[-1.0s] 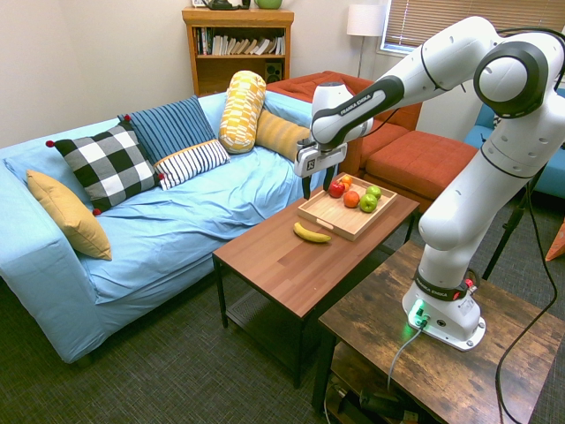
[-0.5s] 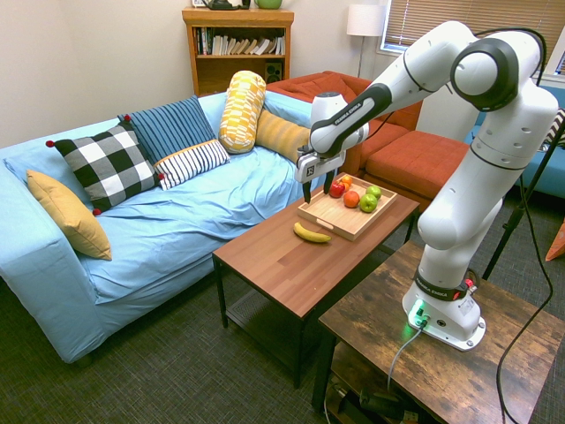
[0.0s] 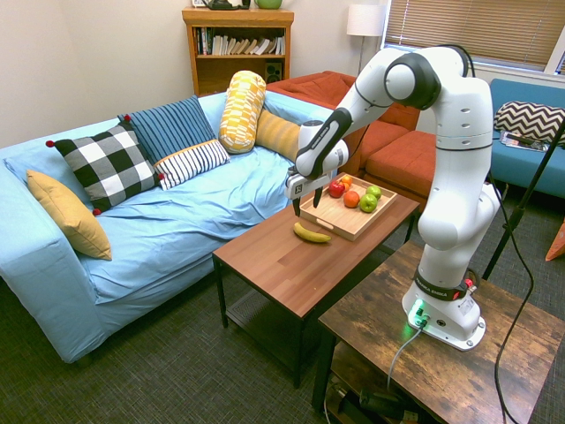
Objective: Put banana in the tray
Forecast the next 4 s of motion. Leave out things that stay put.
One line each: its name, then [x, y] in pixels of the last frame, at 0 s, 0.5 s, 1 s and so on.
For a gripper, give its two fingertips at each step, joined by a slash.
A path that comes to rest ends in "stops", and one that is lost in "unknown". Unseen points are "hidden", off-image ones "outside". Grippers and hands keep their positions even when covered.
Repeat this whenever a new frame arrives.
yellow banana: [310, 234] [310, 234] [310, 234] [310, 234] [309, 236] [315, 214] [333, 198] [343, 202] [345, 210]
robot gripper: [298, 216]/[315, 208] [295, 231]/[312, 222] [296, 239]/[312, 231] [298, 239]/[311, 232] [299, 238]/[308, 233] [306, 215]/[313, 211] [322, 199]/[329, 195] [333, 203]/[340, 198] [335, 210]/[342, 206]

